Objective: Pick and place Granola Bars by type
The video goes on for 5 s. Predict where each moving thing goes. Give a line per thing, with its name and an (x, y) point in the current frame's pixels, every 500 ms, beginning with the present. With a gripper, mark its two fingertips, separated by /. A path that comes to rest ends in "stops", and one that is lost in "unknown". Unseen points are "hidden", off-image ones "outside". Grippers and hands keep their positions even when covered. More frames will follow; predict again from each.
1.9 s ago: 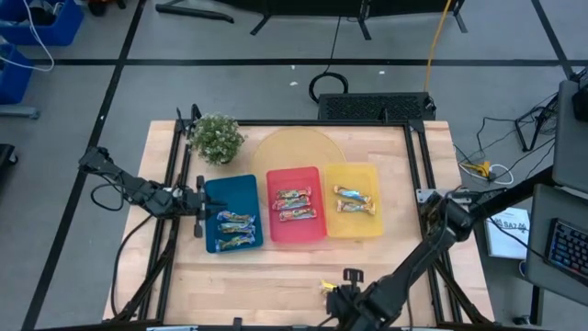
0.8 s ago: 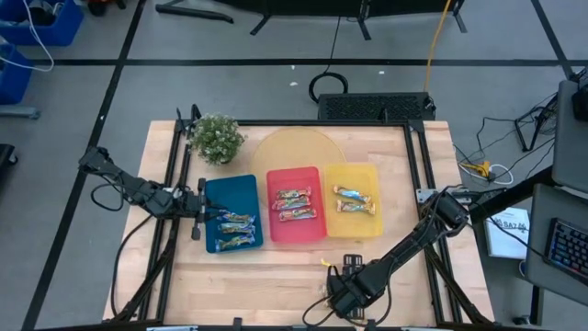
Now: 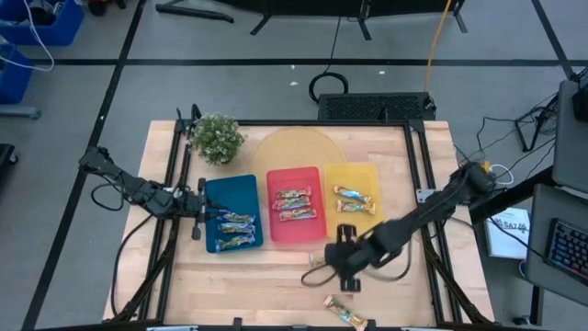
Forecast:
gold-wrapped granola bar: (330, 261) (343, 221) (352, 194) stops
robot's right gripper: (333, 265)/(332, 261) (352, 198)/(353, 195) (355, 204)/(356, 201) (353, 206)/(354, 202) (353, 206)/(355, 197) (335, 236)/(335, 226) (331, 301)/(331, 291) outside outside (348, 321)/(348, 315) (342, 290)/(343, 284)

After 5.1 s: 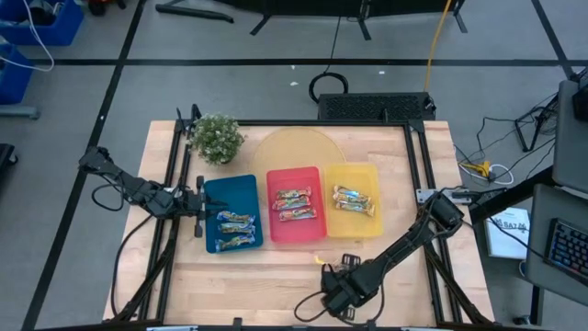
gold and green granola bar: (345, 313) hidden hidden hidden hidden (338, 227) (341, 223) (347, 216) stops
robot's right gripper: (341, 289)/(341, 284) (342, 290)/(344, 281) (349, 291)/(358, 273) (358, 279)/(363, 264) (358, 273)/(361, 267) (341, 267)/(342, 260) (355, 199)/(356, 193) (353, 208)/(353, 202) (353, 214)/(353, 208) (353, 214)/(354, 202) (353, 189)/(356, 178)

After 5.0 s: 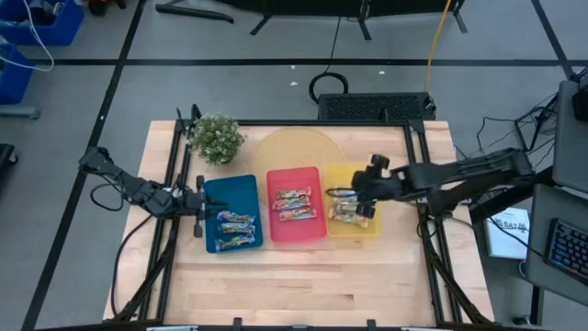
robot's left gripper: (230, 205)/(230, 209) (229, 205)/(229, 206) (226, 205)/(226, 205) (225, 198)/(225, 198) (231, 203)/(231, 203) stops
robot's right gripper: (353, 189)/(356, 178) (357, 187)/(357, 187) (366, 191)/(366, 191) (369, 190)/(369, 190) (365, 197)/(365, 197) (367, 196)/(367, 196) (370, 193)/(370, 193) stops

